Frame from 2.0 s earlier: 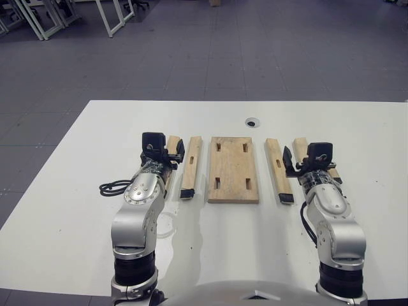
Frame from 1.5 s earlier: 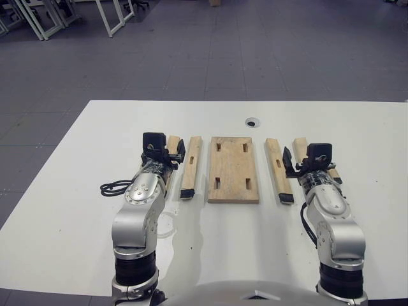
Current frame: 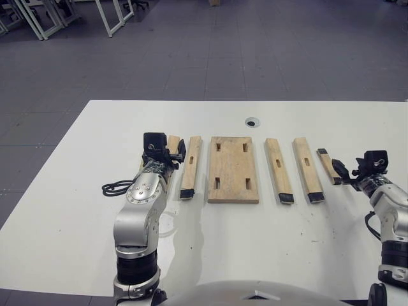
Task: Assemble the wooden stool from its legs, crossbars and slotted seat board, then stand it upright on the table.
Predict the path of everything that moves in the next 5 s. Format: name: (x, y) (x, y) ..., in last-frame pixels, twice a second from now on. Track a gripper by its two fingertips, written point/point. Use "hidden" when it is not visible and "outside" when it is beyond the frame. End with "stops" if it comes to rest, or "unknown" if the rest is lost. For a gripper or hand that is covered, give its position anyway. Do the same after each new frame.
short wooden crossbar with black ends: (330, 166) (330, 166) (328, 167) (307, 124) (246, 134) (221, 150) (223, 152) (222, 150) (187, 139) (169, 141) (159, 145)
left gripper: (149, 139)/(183, 139) (149, 135)/(182, 135) (149, 135)/(182, 135) (215, 136)/(222, 133) (220, 133)/(227, 126) (224, 136)/(231, 129) (222, 140)/(226, 137) (223, 138)/(228, 135) (183, 127)/(191, 126) (163, 126)/(172, 129) (152, 128)/(161, 133)
right gripper: (333, 159)/(365, 158) (322, 175)/(352, 172) (327, 174)/(338, 172) (303, 135)/(316, 131) (246, 146)/(258, 140) (222, 161)/(233, 154) (224, 163)/(235, 157) (223, 164)/(234, 156) (226, 169)/(249, 155) (241, 165)/(269, 154) (250, 163)/(281, 154)

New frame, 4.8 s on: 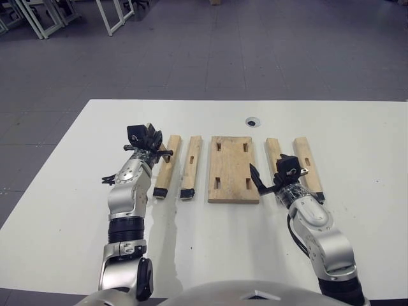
short wooden crossbar with black ends: (159, 143) (160, 148) (162, 154) (166, 161) (166, 161) (166, 161) (166, 161) (166, 161) (166, 161) (161, 161) (187, 105)
wooden leg with black tip: (168, 166) (169, 171) (171, 176) (176, 183) (175, 183) (175, 183) (175, 183) (175, 183) (175, 184) (170, 183) (211, 130)
left gripper: (151, 126)/(160, 131) (153, 130)/(161, 136) (155, 136)/(164, 142) (157, 139)/(169, 144) (142, 118)/(168, 121) (131, 104)/(168, 105) (138, 122)/(173, 124) (144, 161)/(179, 163) (150, 200)/(186, 201) (159, 198)/(172, 198) (195, 155)/(205, 156)
right gripper: (250, 163)/(280, 154) (251, 162)/(283, 154) (252, 162)/(284, 154) (253, 162)/(284, 154) (253, 163)/(285, 155) (254, 163)/(286, 155) (254, 162)/(286, 155) (257, 165)/(289, 158) (259, 167)/(291, 161) (261, 167)/(293, 161) (251, 139)/(270, 137)

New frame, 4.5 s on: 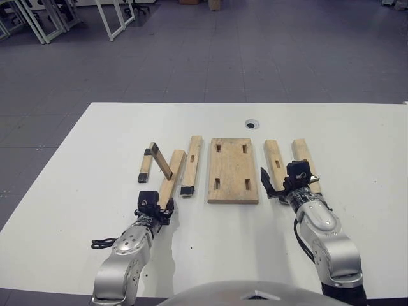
short wooden crossbar with black ends: (161, 161) (187, 105) (213, 49) (237, 82) (240, 89) (256, 85) (272, 82) (246, 124) (236, 122) (226, 129) (216, 135)
wooden leg with black tip: (170, 183) (211, 130) (251, 76) (278, 108) (281, 116) (292, 114) (302, 113) (272, 141) (260, 136) (253, 137) (245, 138)
slotted wooden seat board: (233, 169) (233, 169) (233, 169) (233, 169) (233, 169) (230, 170) (227, 171) (207, 187) (211, 191) stops
left gripper: (159, 198)/(172, 198) (195, 155)/(205, 156) (231, 113)/(238, 113) (233, 147)/(247, 150) (233, 156)/(247, 163) (223, 158)/(229, 172) (212, 160)/(211, 182) (194, 179)/(184, 201) (200, 187)/(189, 208) stops
right gripper: (261, 167)/(293, 161) (251, 139)/(270, 137) (240, 110)/(247, 113) (253, 108)/(247, 111) (252, 127)/(248, 122) (264, 120)/(265, 119) (275, 114)/(282, 115) (252, 148)/(260, 142) (242, 144)/(252, 137) (235, 149)/(247, 139) (229, 154)/(241, 140)

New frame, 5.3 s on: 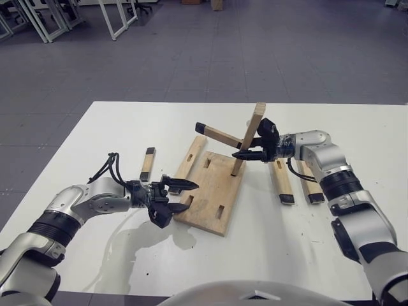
short wooden crossbar with black ends: (219, 136) (224, 133) (224, 134) (224, 133) (224, 133) (224, 133) (226, 133) (225, 133) (225, 133) (226, 133) (231, 133)
wooden leg with black tip: (249, 140) (254, 138) (254, 138) (255, 137) (255, 137) (255, 137) (256, 137) (255, 138) (254, 140) (255, 137) (261, 130)
wooden leg with black tip: (308, 170) (308, 170) (308, 170) (308, 170) (308, 170) (308, 170) (308, 170) (308, 170) (308, 170) (310, 167) (294, 117)
slotted wooden seat board: (211, 193) (215, 190) (215, 191) (215, 192) (215, 192) (215, 192) (215, 192) (214, 192) (212, 191) (217, 191) (235, 191)
left gripper: (199, 186)/(190, 207) (212, 180)/(209, 210) (231, 177)/(233, 209) (219, 172)/(224, 202) (212, 177)/(224, 204) (206, 184)/(226, 207) (207, 184)/(228, 207) (182, 168)/(208, 186) (157, 180)/(183, 194) (159, 191)/(183, 209) (200, 177)/(213, 192)
right gripper: (232, 155)/(244, 142) (236, 152)/(248, 140) (237, 154)/(249, 141) (271, 178)/(278, 158) (264, 119)/(281, 111) (247, 40)/(276, 48) outside (312, 156)/(345, 159) (302, 190)/(327, 192) (309, 188)/(325, 189) (302, 155)/(317, 154)

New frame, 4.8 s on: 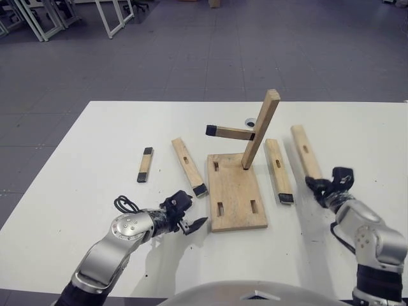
short wooden crossbar with black ends: (231, 133) (231, 133) (231, 133) (231, 133) (231, 133) (231, 133) (236, 143) (236, 144) (234, 145) stops
wooden leg with black tip: (261, 130) (261, 130) (261, 130) (261, 130) (261, 130) (261, 130) (265, 135) (265, 135) (264, 137) stops
wooden leg with black tip: (308, 157) (274, 56) (241, 72) (208, 88) (175, 104) (175, 99) (177, 140) (191, 152) (195, 151) (199, 151) (200, 152)
slotted wooden seat board: (235, 191) (235, 191) (235, 191) (235, 191) (235, 191) (235, 191) (249, 203) (251, 203) (248, 204) (245, 206) (244, 207)
left gripper: (187, 197)/(208, 217) (219, 147)/(222, 154) (213, 135)/(218, 139) (207, 122)/(213, 124) (201, 109)/(209, 109) (207, 106)/(214, 112) (200, 145)/(207, 154) (209, 154)/(216, 164) (212, 154)/(219, 165) (214, 154)/(221, 166) (215, 156)/(221, 168)
right gripper: (306, 177)/(322, 179) (295, 122)/(309, 117) (288, 140)/(303, 133) (280, 157)/(296, 149) (273, 175)/(290, 164) (253, 207)/(272, 191) (273, 215)/(279, 194) (276, 215)/(279, 194) (272, 215)/(278, 194) (268, 212)/(275, 192) (262, 195)/(269, 181)

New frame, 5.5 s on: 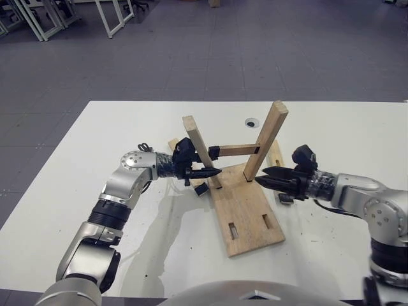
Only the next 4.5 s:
short wooden crossbar with black ends: (234, 150) (234, 153) (233, 153) (230, 152) (226, 151) (237, 155) (245, 157) stops
wooden leg with black tip: (265, 142) (266, 142) (264, 142) (261, 142) (257, 141) (268, 145) (279, 149) stops
wooden leg with black tip: (202, 153) (204, 153) (202, 152) (199, 151) (195, 149) (206, 151) (214, 151) (216, 149) stops
slotted wooden seat board: (244, 208) (244, 209) (241, 208) (237, 207) (234, 206) (242, 209) stops
left gripper: (215, 157)/(222, 171) (216, 157)/(223, 171) (215, 157)/(221, 170) (211, 155)/(218, 169) (208, 154)/(214, 168) (217, 157)/(224, 170) (223, 157)/(230, 172) (210, 159)/(208, 183) (171, 27)/(200, 41) outside
right gripper: (255, 178)/(262, 170) (232, 148)/(241, 143) (230, 137)/(239, 134) (241, 140)/(250, 136) (253, 143)/(262, 139) (259, 205)/(262, 196) (251, 228)/(250, 212) (247, 228)/(248, 212) (242, 222)/(245, 207) (242, 223)/(245, 208)

